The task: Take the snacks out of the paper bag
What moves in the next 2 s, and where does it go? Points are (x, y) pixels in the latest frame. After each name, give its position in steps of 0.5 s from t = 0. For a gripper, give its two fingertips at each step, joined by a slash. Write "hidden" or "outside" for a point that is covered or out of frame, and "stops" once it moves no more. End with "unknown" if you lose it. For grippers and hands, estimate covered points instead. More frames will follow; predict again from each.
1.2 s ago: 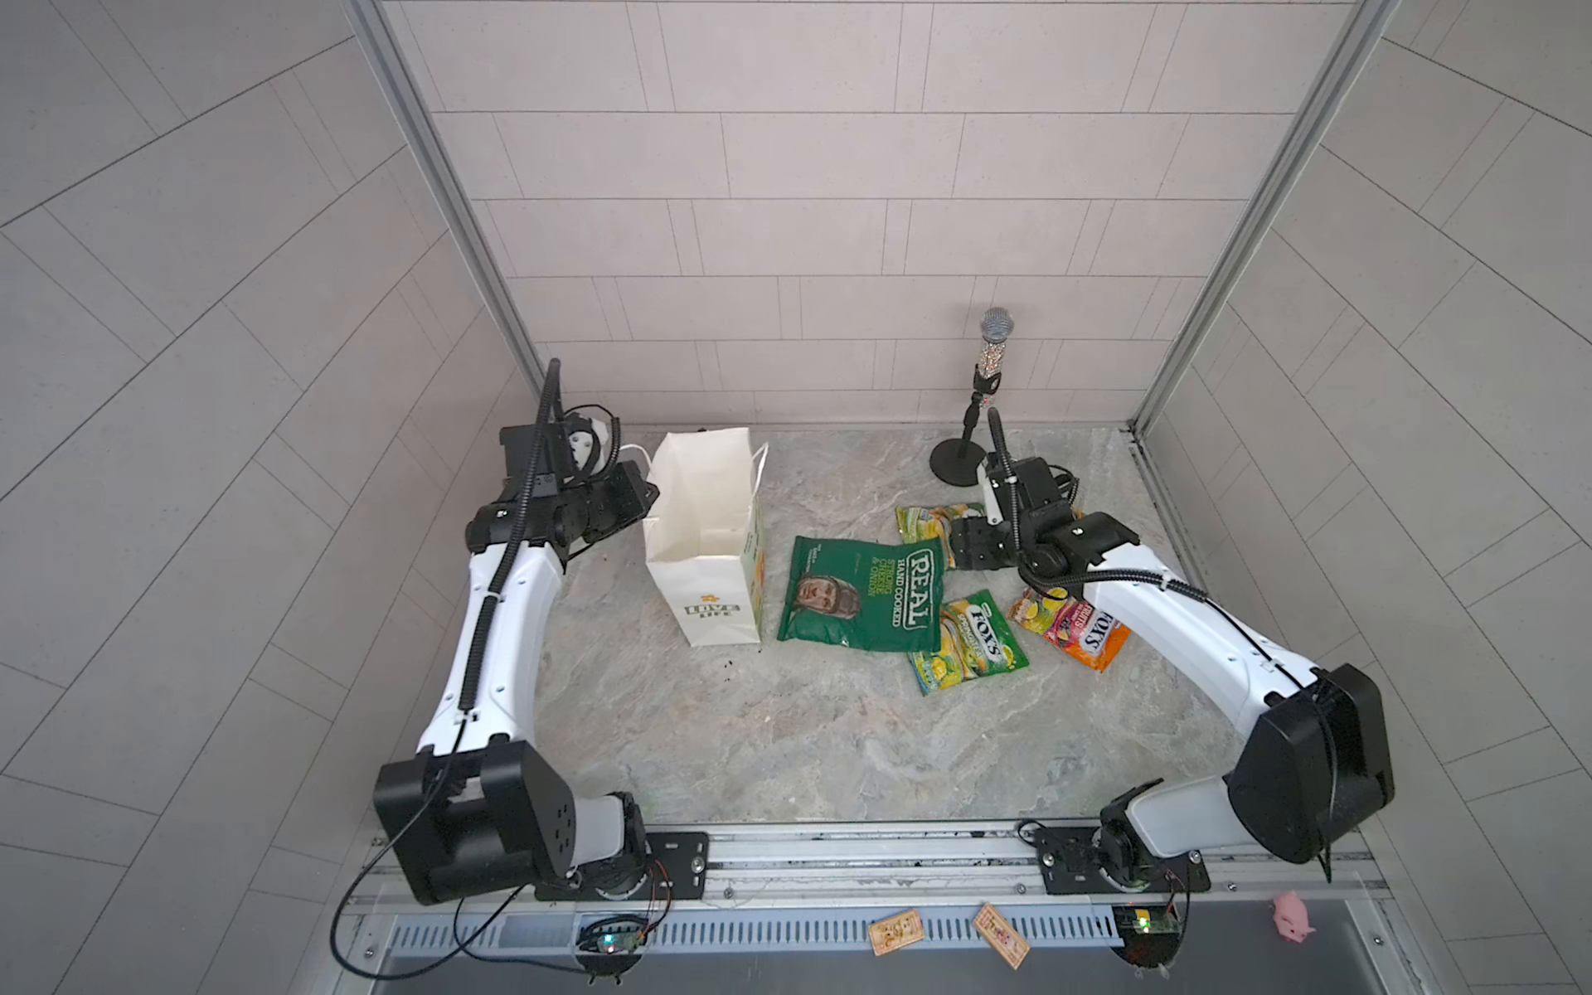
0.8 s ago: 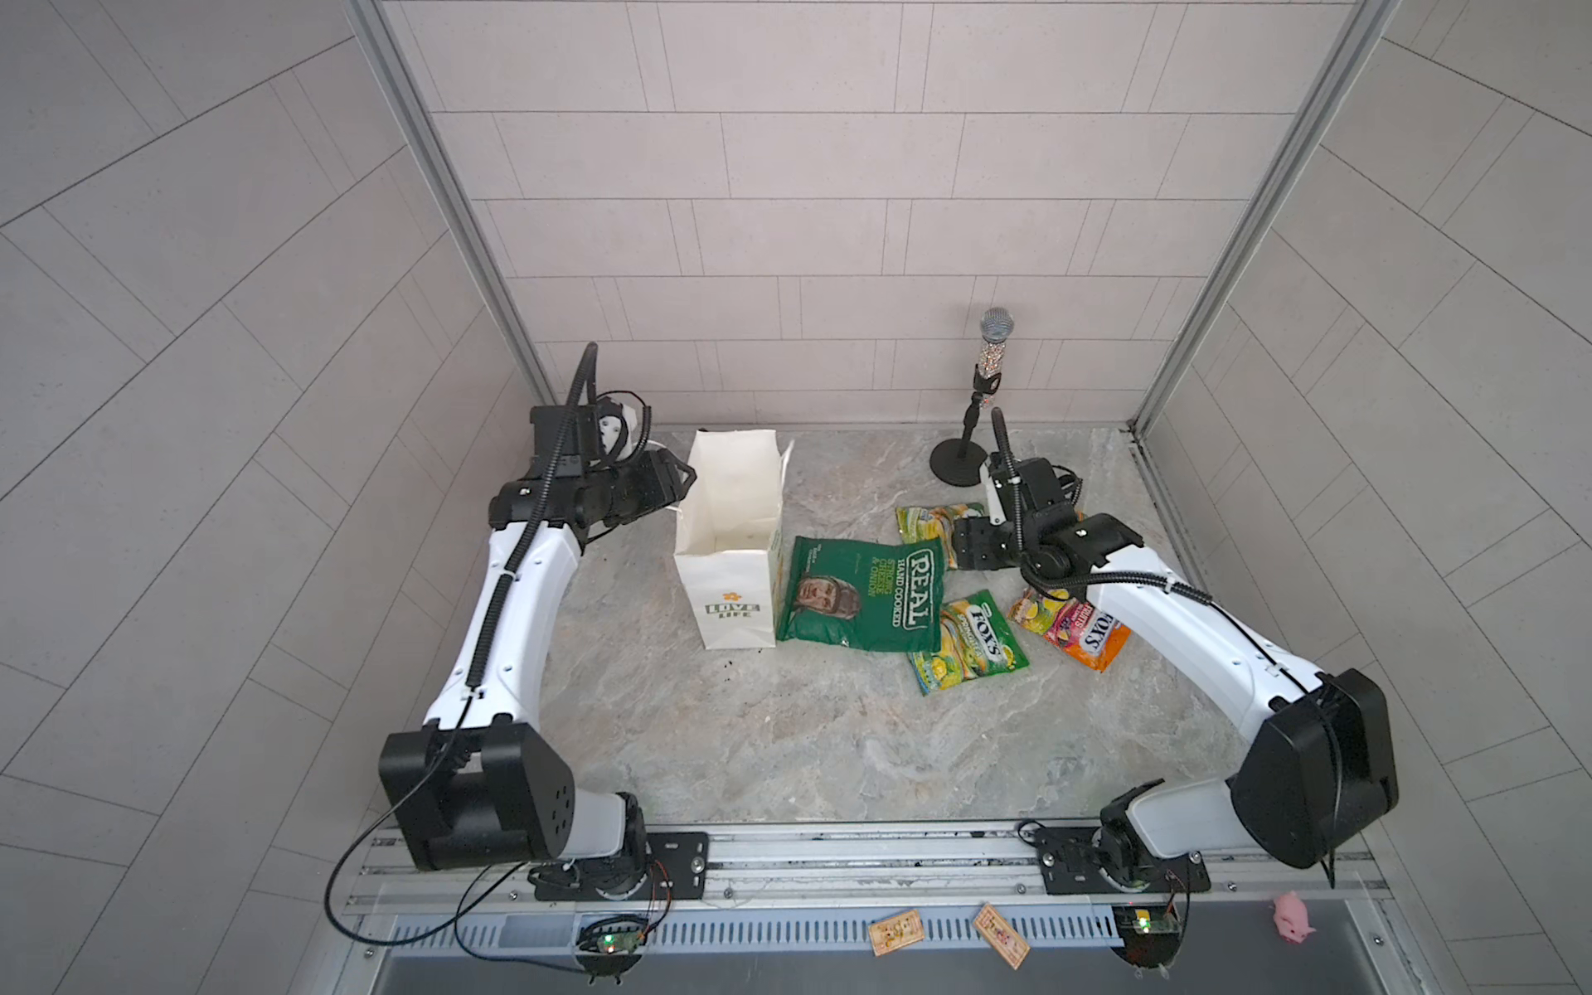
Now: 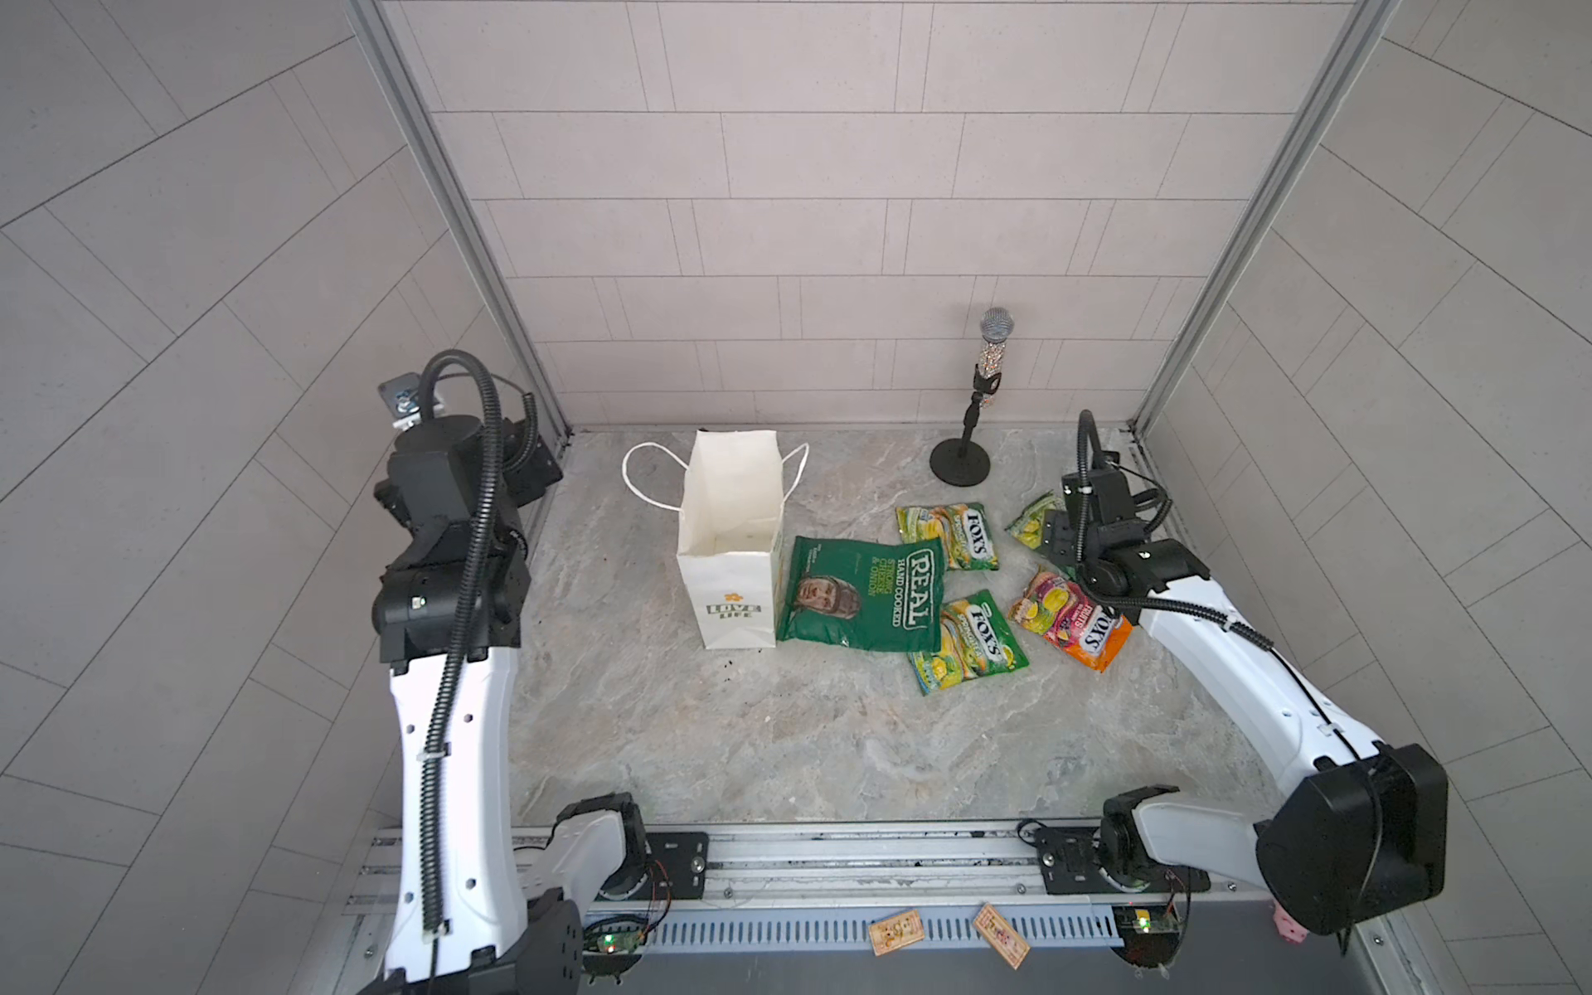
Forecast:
left gripper: (545, 453)/(555, 473) (580, 576)/(590, 592) (634, 581)/(647, 599) (656, 582)/(669, 597) (668, 569)/(680, 582)
right gripper: (1047, 547)/(1050, 527) (1095, 577)/(1105, 561) (1060, 597)/(1071, 578) (1033, 596)/(1045, 578) (1035, 588)/(1047, 571)

